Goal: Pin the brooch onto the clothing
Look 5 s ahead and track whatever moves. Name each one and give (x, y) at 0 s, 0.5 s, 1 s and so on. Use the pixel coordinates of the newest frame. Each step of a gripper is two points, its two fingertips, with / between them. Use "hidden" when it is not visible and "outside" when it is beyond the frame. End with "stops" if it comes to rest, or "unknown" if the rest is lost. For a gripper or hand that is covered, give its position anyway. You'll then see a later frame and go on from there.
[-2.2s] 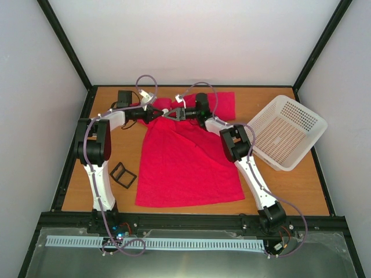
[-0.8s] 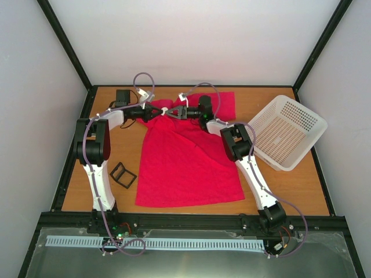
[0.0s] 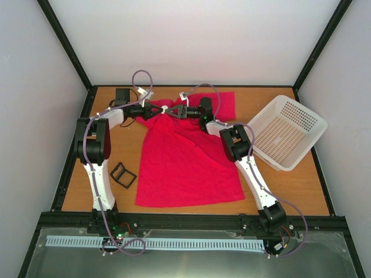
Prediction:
round brooch: (164, 109) (164, 109) (164, 109) (164, 109) (163, 109) (162, 110) (161, 111) (161, 110) (163, 112) hidden (169, 120)
robot's left gripper: (163, 110)/(163, 110) (162, 109)/(162, 109) (162, 110)/(162, 110) (162, 111)/(162, 111) (162, 111)/(162, 111) (161, 111)/(161, 111) (160, 112)/(160, 112) (160, 111)/(160, 111) (160, 112)/(160, 112) (166, 116)/(166, 117) (149, 101)/(163, 110)
robot's right gripper: (165, 112)/(166, 113) (165, 113)/(166, 113) (165, 112)/(165, 112) (164, 113)/(164, 113) (163, 112)/(163, 113) (163, 113)/(163, 113) (162, 114)/(162, 114) (164, 112)/(166, 113) (172, 110)/(175, 111) (180, 107)/(189, 108) (203, 97)/(215, 96)

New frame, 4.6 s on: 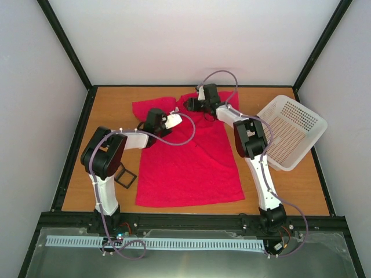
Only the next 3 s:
round brooch: hidden (169, 120) (169, 119) (161, 114) stops
red T-shirt: (188, 151) (188, 151) (188, 151) (183, 146) stops
robot's left gripper: (166, 117)/(169, 121) (143, 94)/(154, 98) (151, 104)/(155, 104) (123, 103)/(127, 101) (121, 101)/(132, 97) (122, 71)/(144, 76) (62, 106)/(95, 121)
robot's right gripper: (184, 105)/(194, 105) (205, 101)/(216, 100) (212, 105)/(221, 103) (220, 101)/(230, 101) (218, 99)/(232, 99) (227, 89)/(251, 84) (284, 128)/(315, 119)

